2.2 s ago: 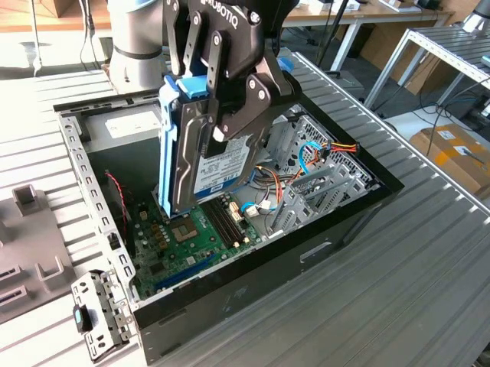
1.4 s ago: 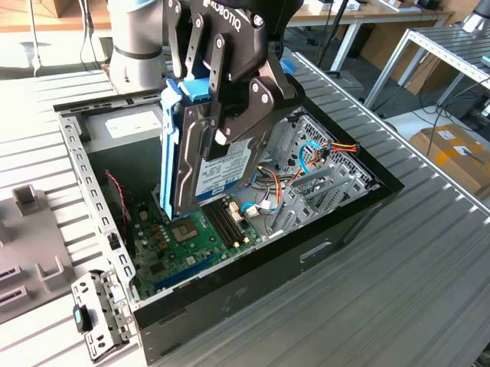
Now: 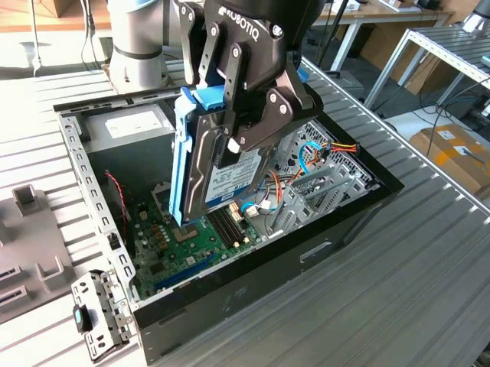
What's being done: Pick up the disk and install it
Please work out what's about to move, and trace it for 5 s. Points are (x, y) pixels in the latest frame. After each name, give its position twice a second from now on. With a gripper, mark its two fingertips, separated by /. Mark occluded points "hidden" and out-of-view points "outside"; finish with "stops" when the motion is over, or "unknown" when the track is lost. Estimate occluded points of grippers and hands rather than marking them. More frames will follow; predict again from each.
hard disk in blue caddy: (232, 150) (237, 149) (242, 148) (247, 146) (253, 144) (257, 143) (263, 142) (268, 140) (274, 139) (281, 137) (290, 135)
gripper: (212, 144)/(228, 164) (218, 142)/(234, 162) (223, 141)/(239, 160) (228, 139)/(244, 159) (233, 138)/(249, 157) (238, 137)/(254, 155) (244, 135)/(259, 153) (249, 134)/(265, 152) (254, 132)/(270, 150) (258, 131)/(274, 149) (267, 129)/(283, 146)

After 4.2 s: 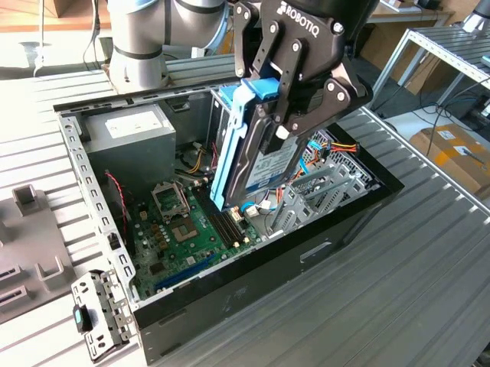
hard disk in blue caddy: (276, 138) (284, 136) (293, 134) (298, 132) (302, 131) (306, 130) (310, 129) (315, 128) (319, 126) (323, 125) (327, 124)
gripper: (256, 132)/(272, 149) (260, 131)/(276, 148) (274, 127)/(291, 144) (279, 125)/(296, 142) (283, 124)/(300, 141) (287, 123)/(304, 140) (292, 122)/(308, 138) (296, 121)/(312, 137) (302, 119)/(318, 135) (306, 118)/(322, 134) (310, 117)/(326, 132)

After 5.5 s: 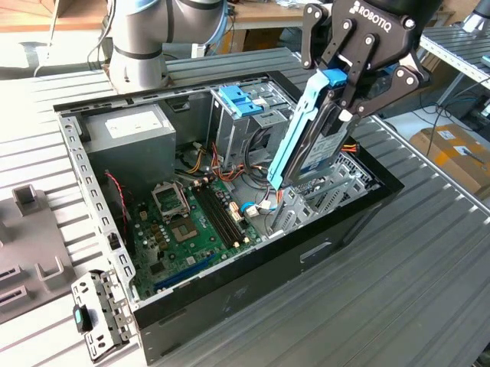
hard disk in blue caddy: (330, 123) (333, 122) (337, 121) (340, 121) (343, 120) (345, 119) (349, 118) (353, 117) (357, 116) (360, 115) (364, 114)
gripper: (314, 116)/(330, 131) (317, 115)/(333, 130) (321, 114)/(337, 129) (324, 113)/(340, 128) (328, 112)/(344, 127) (331, 111)/(347, 126) (334, 110)/(350, 125) (338, 109)/(354, 123) (342, 108)/(358, 122) (346, 107)/(362, 121) (350, 106)/(366, 119)

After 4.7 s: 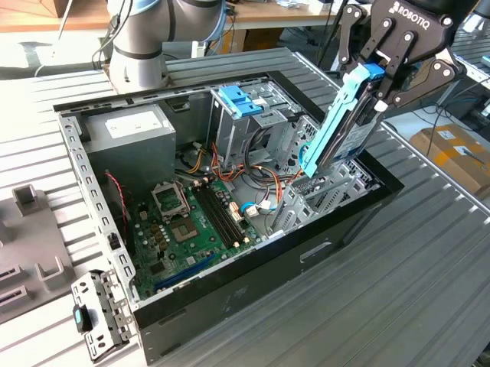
hard disk in blue caddy: (361, 115) (366, 114) (370, 113) (373, 112) (378, 114) (379, 115) (377, 114) (375, 114) (378, 116) stops
gripper: (347, 107)/(363, 120) (353, 105)/(369, 119) (357, 104)/(373, 117) (360, 103)/(376, 116) (364, 104)/(380, 117) (368, 106)/(384, 119) (366, 104)/(381, 118) (365, 103)/(379, 117) (368, 106)/(382, 120) stops

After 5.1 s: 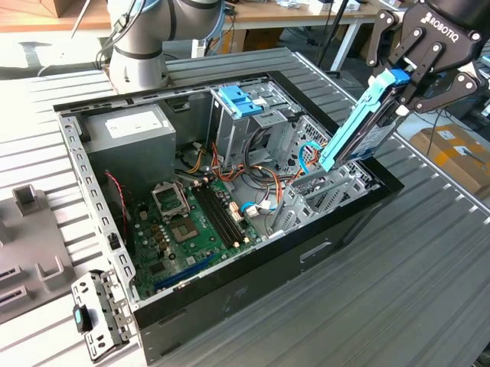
hard disk in blue caddy: (380, 118) (378, 119) (375, 121) (373, 124) (371, 125) (367, 129) (365, 132) (364, 133) (362, 135) (360, 138) (358, 140)
gripper: (370, 107)/(384, 121) (368, 108)/(382, 122) (365, 110)/(379, 124) (363, 112)/(377, 127) (361, 115)/(375, 129) (358, 118)/(372, 133) (356, 120)/(369, 135) (354, 122)/(368, 137) (353, 123)/(367, 138) (352, 126)/(365, 141) (349, 128)/(362, 143)

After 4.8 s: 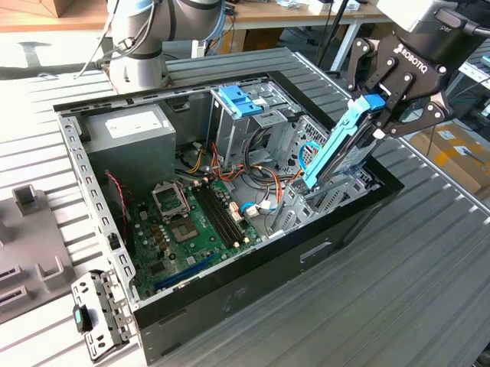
hard disk in blue caddy: (358, 139) (357, 141) (355, 143) (352, 144) (350, 145) (347, 147) (345, 149) (343, 152) (340, 155) (338, 158) (337, 161)
gripper: (350, 128)/(363, 142) (348, 130)/(361, 144) (346, 131)/(360, 146) (343, 132)/(357, 146) (340, 131)/(353, 145) (339, 134)/(352, 148) (337, 137)/(350, 151) (335, 140)/(347, 154) (333, 143)/(345, 157) (331, 146)/(343, 160) (329, 149)/(341, 162)

